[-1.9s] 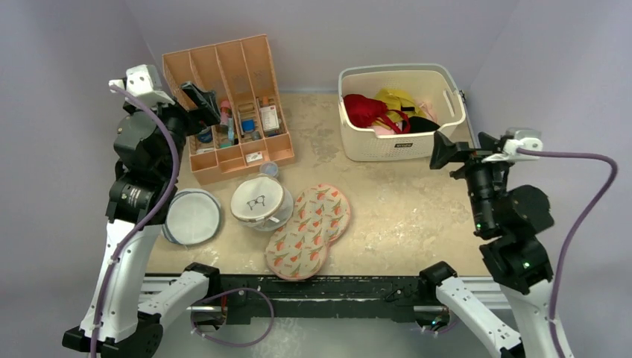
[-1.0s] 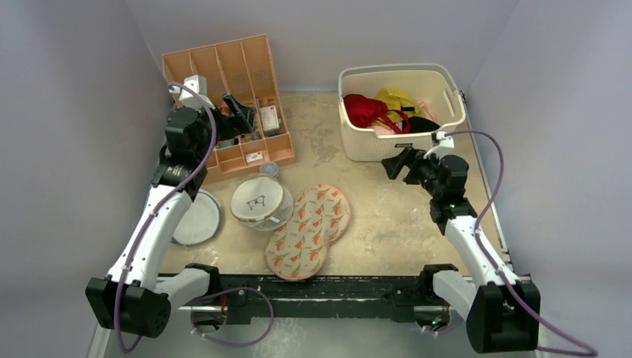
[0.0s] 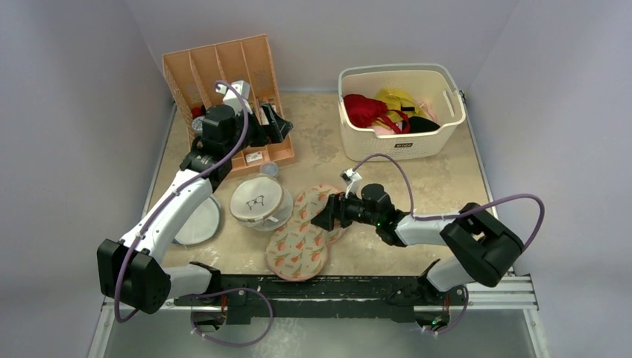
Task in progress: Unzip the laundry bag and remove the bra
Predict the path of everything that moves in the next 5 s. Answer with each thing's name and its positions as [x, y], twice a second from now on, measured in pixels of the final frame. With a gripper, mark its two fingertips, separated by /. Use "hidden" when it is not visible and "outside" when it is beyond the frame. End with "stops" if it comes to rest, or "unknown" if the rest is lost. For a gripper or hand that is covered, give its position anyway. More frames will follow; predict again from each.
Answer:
pink floral laundry bag: [308, 231] [311, 231] [312, 230] [313, 230] [314, 229] [314, 229] [332, 211] [344, 203] [344, 202] [341, 196] [337, 186]
robot's left gripper: [266, 127]/[291, 125] [270, 128]/[296, 127] [270, 128]/[296, 127] [276, 124]/[301, 126] [302, 142]/[325, 155] [282, 130]/[309, 142] [282, 132]/[308, 142] [316, 168]/[333, 188] [337, 222]/[337, 243] [344, 227]/[342, 241] [346, 208]/[347, 210]
robot's right gripper: [312, 219]/[326, 213] [334, 182]/[354, 180] [319, 230]/[334, 222] [344, 201]/[363, 201] [339, 189]/[357, 182] [303, 259]/[315, 244] [322, 223]/[343, 217] [357, 188]/[382, 186] [388, 185]/[410, 186] [383, 187]/[406, 189] [370, 189]/[395, 190]

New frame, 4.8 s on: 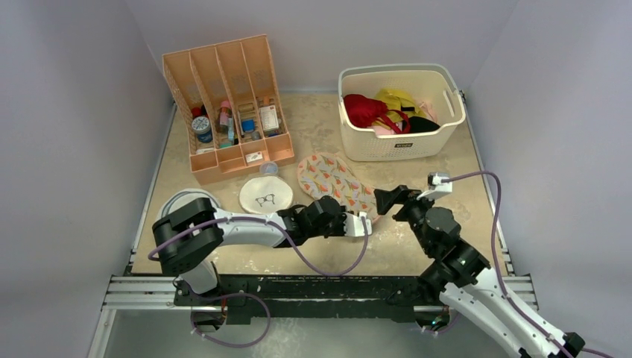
pink floral laundry bag: [339, 191] [333, 176] [330, 168] [331, 168] [329, 168] [327, 167] [327, 168] [327, 169] stops
robot's left gripper: [346, 218]/[346, 219] [342, 191]/[343, 192] [342, 176]/[343, 177] [340, 174]/[342, 175] [341, 174]/[342, 175] [338, 175]/[339, 176] [339, 177]/[341, 178] [339, 177]/[341, 178] [339, 177]/[340, 178] [341, 180]/[342, 181] [342, 181]/[343, 182]
robot's right gripper: [375, 190]/[400, 191] [369, 189]/[392, 189] [350, 191]/[358, 188] [344, 182]/[347, 181] [345, 173]/[348, 173] [340, 174]/[347, 172] [357, 174]/[364, 173] [346, 174]/[350, 171] [342, 173]/[344, 172] [357, 175]/[360, 175] [344, 182]/[347, 180]

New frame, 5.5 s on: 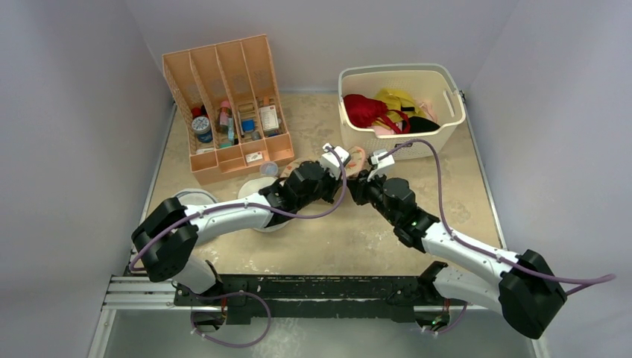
pink floral laundry bag: [324, 172] [323, 173] [324, 173] [324, 174] [324, 176] [323, 180] [324, 181] [324, 181] stops
robot's left gripper: [343, 181]/[344, 182] [342, 182]/[343, 183] [344, 181]/[345, 181] [342, 181]/[343, 182] [343, 184]/[351, 192] [347, 185]/[354, 193] [348, 188]/[349, 189] [348, 191]/[348, 192] [349, 193]/[350, 195] [351, 185]/[359, 197] [353, 193]/[356, 197]
robot's right gripper: [346, 179]/[349, 178] [346, 179]/[348, 178] [353, 179]/[353, 179] [364, 176]/[364, 176] [362, 178]/[362, 178] [354, 189]/[354, 189] [354, 190]/[354, 190] [363, 186]/[363, 186] [370, 179]/[370, 179] [360, 184]/[360, 184] [357, 194]/[357, 194]

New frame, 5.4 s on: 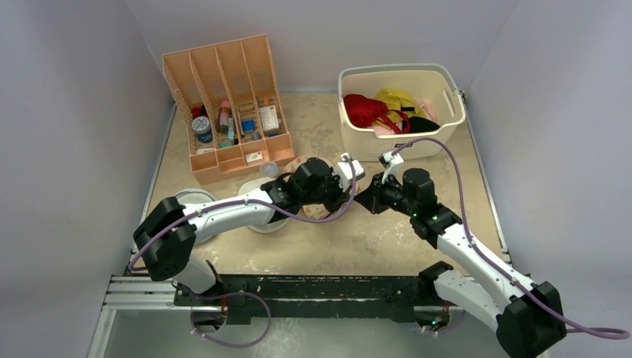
pink floral laundry bag: [320, 187] [324, 187] [328, 190] [330, 197] [331, 198] [332, 198] [336, 198] [339, 201] [336, 206] stops
robot's left gripper: [351, 197]/[351, 198] [349, 198]/[350, 199] [347, 193]/[351, 201] [345, 183]/[352, 197] [348, 198]/[352, 207] [349, 201]/[349, 203] [349, 209]/[349, 210] [349, 200]/[353, 214] [344, 186]/[353, 201] [346, 193]/[349, 198] [346, 195]/[347, 196]
robot's right gripper: [355, 196]/[355, 196] [362, 192]/[362, 192] [359, 184]/[359, 184] [353, 198]/[353, 198] [352, 198]/[352, 198] [353, 197]/[353, 197] [359, 188]/[359, 188] [355, 182]/[355, 182] [352, 188]/[352, 188] stops

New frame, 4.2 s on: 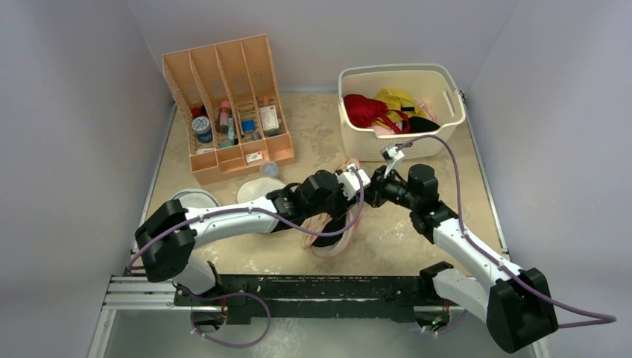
pink floral laundry bag: [335, 208] [333, 209] [333, 212] [330, 215] [324, 222] [317, 226] [312, 221] [318, 214] [317, 208] [312, 209] [309, 206]
round white mesh laundry bag: [266, 204] [266, 204] [266, 204] [266, 204] [266, 204] [266, 204] [266, 204] [264, 202] [253, 193] [249, 191] [246, 191]
robot's left gripper: [344, 191]/[352, 203] [347, 195]/[348, 196] [347, 198]/[347, 199] [345, 194]/[352, 207] [346, 191]/[353, 202] [348, 196]/[349, 197] [347, 195]/[347, 197] [354, 200]/[355, 202] [344, 199]/[350, 218] [351, 192]/[360, 210] [352, 203]/[354, 207]
robot's right gripper: [352, 189]/[352, 189] [351, 191]/[351, 191] [361, 186]/[361, 186] [360, 184]/[360, 184] [349, 196]/[349, 196] [354, 194]/[354, 194] [363, 187]/[363, 187] [374, 181]/[374, 181] [368, 192]/[368, 192] [356, 203]/[356, 203] [356, 202]/[356, 202]

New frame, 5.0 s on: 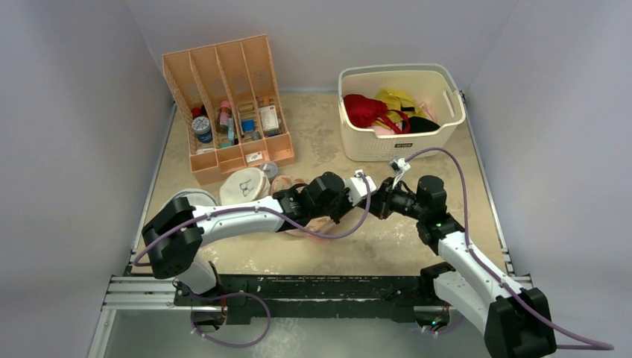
pink floral laundry bag: [309, 206] [308, 193] [306, 193] [316, 199] [331, 208] [332, 209] [331, 209] [331, 209] [331, 209] [331, 210] [325, 212]
robot's left gripper: [351, 203]/[353, 206] [344, 194]/[345, 196] [341, 195]/[341, 197] [343, 198]/[344, 201] [347, 187]/[356, 205] [264, 135]/[284, 139] [226, 134]/[244, 131] [223, 136]/[239, 132] stops
robot's right gripper: [356, 202]/[356, 202] [358, 192]/[358, 192] [360, 190]/[360, 190] [360, 189]/[360, 189] [372, 178]/[387, 177] [338, 199]/[355, 190] [314, 224]/[328, 213] [310, 220]/[320, 211] [308, 222]/[319, 211] [312, 215]/[312, 214] [309, 210]/[309, 210]

